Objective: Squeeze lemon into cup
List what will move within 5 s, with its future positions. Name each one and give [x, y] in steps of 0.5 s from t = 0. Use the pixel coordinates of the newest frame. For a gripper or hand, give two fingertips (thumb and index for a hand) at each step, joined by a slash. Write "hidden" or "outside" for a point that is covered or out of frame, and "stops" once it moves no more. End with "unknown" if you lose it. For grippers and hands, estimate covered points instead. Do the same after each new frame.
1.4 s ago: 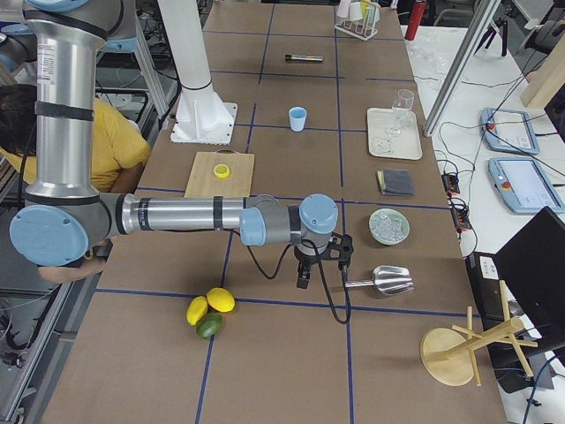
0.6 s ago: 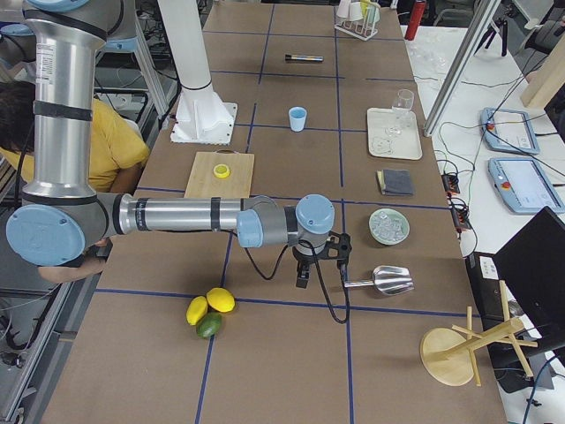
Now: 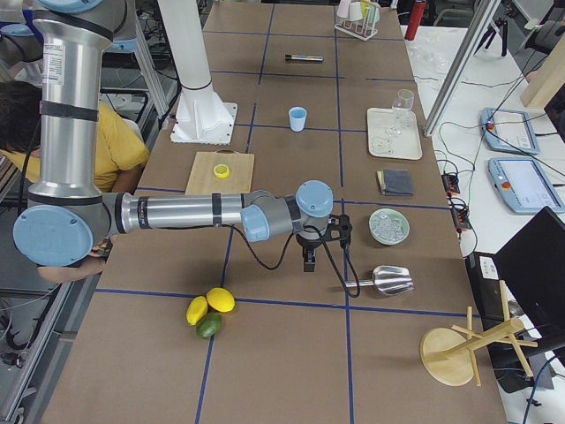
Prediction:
hand on the left: outside outside outside [93, 248]/[95, 256] [87, 243]/[87, 252] [81, 239]/[79, 248] [83, 220]/[80, 229] [84, 201]/[81, 209] [80, 196]/[76, 203] [69, 205]/[65, 213] [59, 214]/[54, 222]
robot's right gripper: [307, 238]/[307, 266] [291, 201]/[290, 226] [262, 165]/[259, 186] [230, 153]/[225, 172] [223, 159]/[218, 177] [222, 161]/[217, 178] [223, 162]/[217, 179] [223, 164]/[217, 181] [223, 166]/[219, 178] [225, 166]/[222, 173] [230, 161]/[228, 167]

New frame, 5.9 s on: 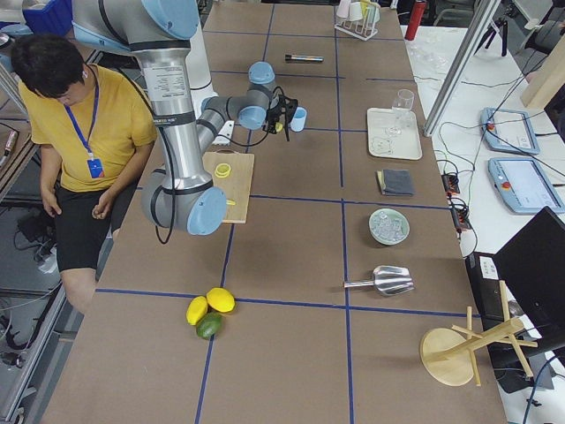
yellow lemon slice: [277, 127] [290, 116] [303, 106] hidden hidden hidden hidden hidden hidden hidden hidden
hand on the left: [61, 212]/[55, 216] [61, 212]/[55, 216] [61, 212]/[55, 216] [61, 212]/[55, 216] [61, 213]/[55, 216] [61, 213]/[55, 216] [61, 213]/[55, 216] [83, 205]/[79, 210] [96, 202]/[93, 207] [99, 193]/[96, 198] [98, 179]/[96, 184]
robot's left gripper: outside outside outside outside outside outside [314, 15]/[312, 20] [315, 37]/[313, 44] [313, 50]/[311, 58] [311, 56]/[309, 63] [311, 58]/[310, 61]
robot's right gripper: [277, 126]/[274, 133] [299, 109]/[296, 115] [302, 105]/[298, 112] [295, 104]/[290, 115] [300, 104]/[294, 115] [304, 102]/[296, 119] [308, 135]/[302, 154] [307, 158]/[304, 179] stops

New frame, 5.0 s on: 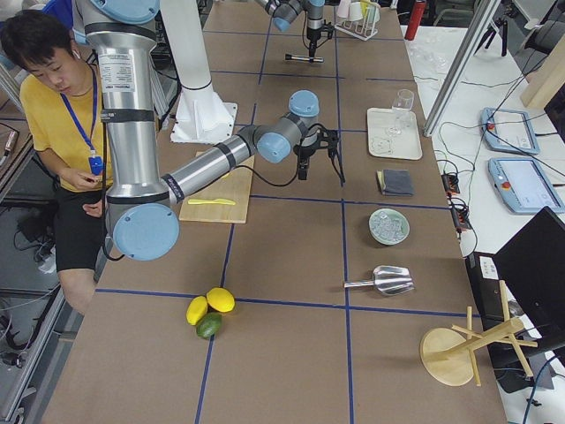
steel muddler with black tip: [304, 58] [309, 61] [314, 63] [317, 66] [315, 72] [312, 76] [309, 81] [309, 83] [310, 86] [309, 91] [306, 97]
hand on the left: [98, 178]/[96, 184] [94, 182]/[91, 187] [90, 185]/[87, 191] [85, 186]/[81, 192] [78, 179]/[75, 187] outside outside outside [73, 180]/[72, 188] stops
robot's left gripper: [311, 58]/[310, 61] [314, 56]/[312, 58] [322, 56]/[319, 58] [327, 65]/[324, 66] [326, 69]/[322, 70] [323, 73]/[319, 75] [316, 73]/[312, 76] [316, 72]/[312, 75] [316, 79]/[312, 81] [313, 87]/[310, 89] [311, 94]/[308, 97]
robot's right gripper: [305, 157]/[303, 179] [305, 157]/[302, 178] [301, 160]/[299, 181] [302, 167]/[298, 189] [304, 174]/[299, 197] stops

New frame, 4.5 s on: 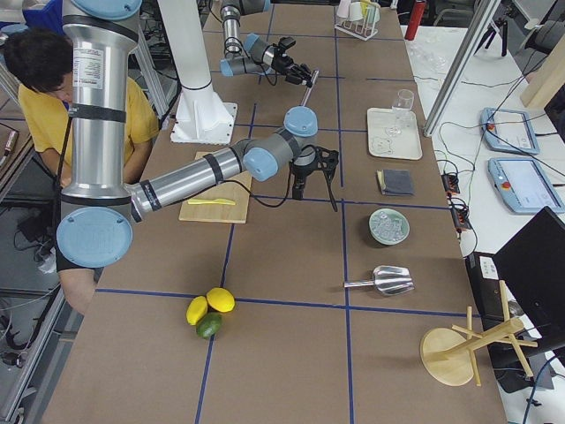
steel muddler with black tip: [309, 91] [307, 97] [304, 102] [310, 95] [317, 83] [325, 72] [330, 63] [327, 57] [319, 54] [311, 51] [307, 50]
robot's left gripper: [313, 86]/[310, 88] [311, 93]/[308, 96] [310, 95]/[307, 98] [309, 87]/[306, 89] [312, 63]/[307, 66] [328, 62]/[325, 66] [343, 59]/[339, 62] [334, 50]/[331, 52] [318, 46]/[317, 49] [314, 48]/[314, 52] [314, 50]/[314, 53]

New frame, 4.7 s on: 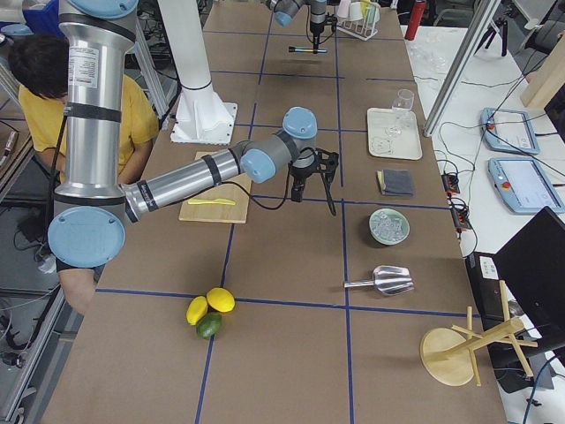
robot's left gripper: [315, 49]/[314, 52] [314, 50]/[314, 53] [314, 51]/[314, 54] [312, 53]/[311, 57] [312, 54]/[311, 57] [312, 52]/[311, 58] [316, 46]/[315, 52] [331, 5]/[326, 12] outside/[318, 3] outside/[311, 2] outside
robot's right gripper: [305, 176]/[298, 199] [305, 176]/[298, 199] [305, 176]/[298, 199] [305, 177]/[298, 200] [305, 177]/[298, 200] [305, 176]/[298, 200] [310, 182]/[305, 206] [313, 230]/[314, 258] [305, 257]/[306, 286] [304, 267]/[305, 297] [299, 270]/[300, 300]

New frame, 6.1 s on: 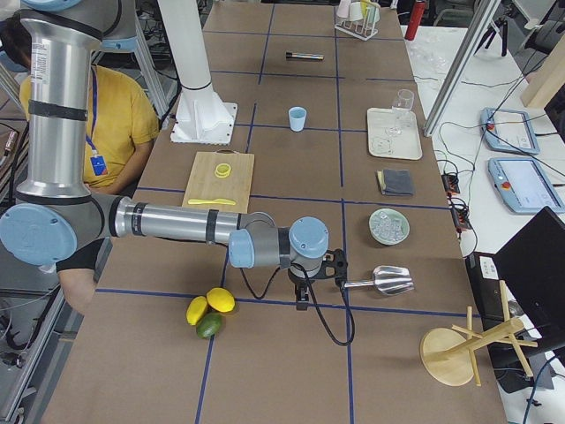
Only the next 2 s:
robot's right gripper: [300, 271]/[300, 301] [300, 270]/[301, 300] [302, 268]/[303, 298] [304, 257]/[306, 287] [302, 255]/[303, 284]

